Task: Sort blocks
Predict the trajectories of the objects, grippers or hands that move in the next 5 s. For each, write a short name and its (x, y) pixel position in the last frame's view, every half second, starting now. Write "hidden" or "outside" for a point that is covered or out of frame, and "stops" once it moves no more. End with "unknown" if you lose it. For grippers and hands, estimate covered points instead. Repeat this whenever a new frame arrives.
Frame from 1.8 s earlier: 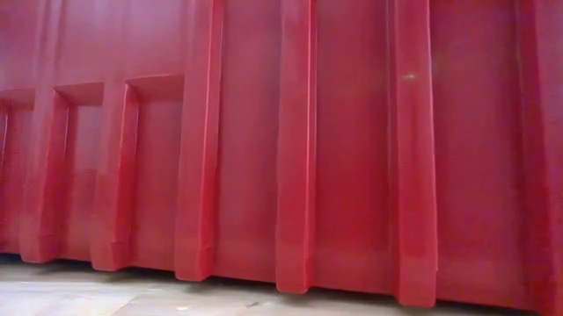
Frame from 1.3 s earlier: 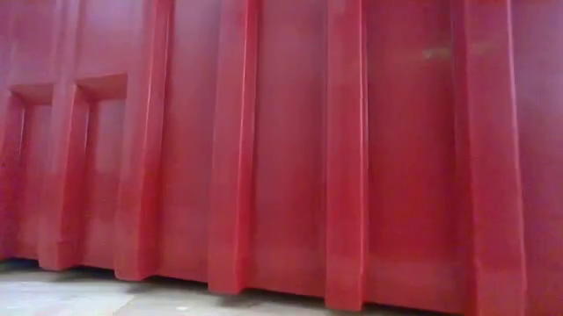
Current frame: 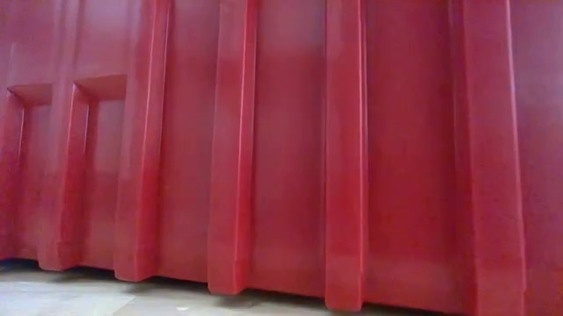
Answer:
red ribbed plastic bin: (274, 145) (285, 145) (285, 145) (285, 145) (285, 145) (285, 145) (288, 145) stops

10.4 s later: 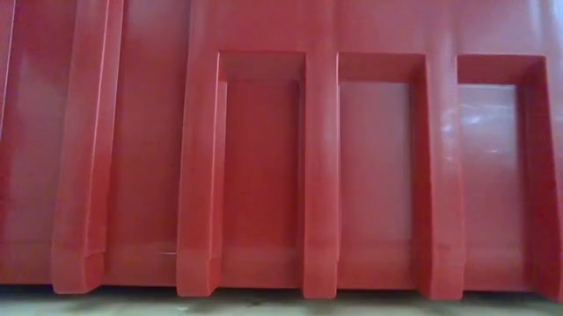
red ribbed plastic bin: (288, 142) (288, 142) (288, 142) (288, 142) (288, 142) (288, 142) (289, 142) (290, 143) (290, 146) (292, 145) (306, 122)

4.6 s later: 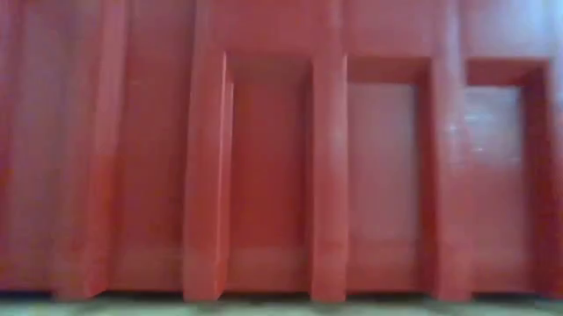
red ribbed plastic bin: (292, 145) (310, 116) (313, 116) (311, 117) (297, 120) (289, 121) stops

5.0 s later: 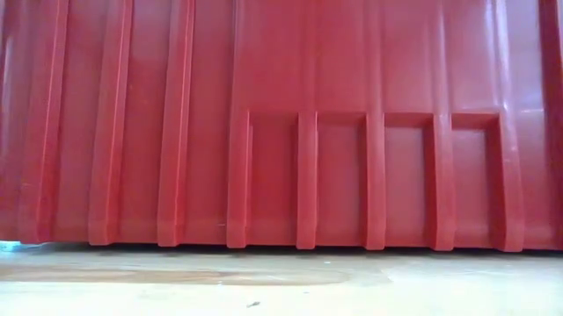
red ribbed plastic bin: (287, 123) (285, 124) (310, 117) (316, 115) stops

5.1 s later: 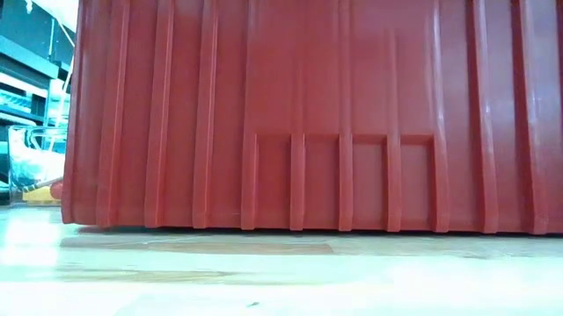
red ribbed plastic bin: (320, 115) (313, 117) (308, 118) (306, 118) (306, 118) (304, 118) (300, 118) stops

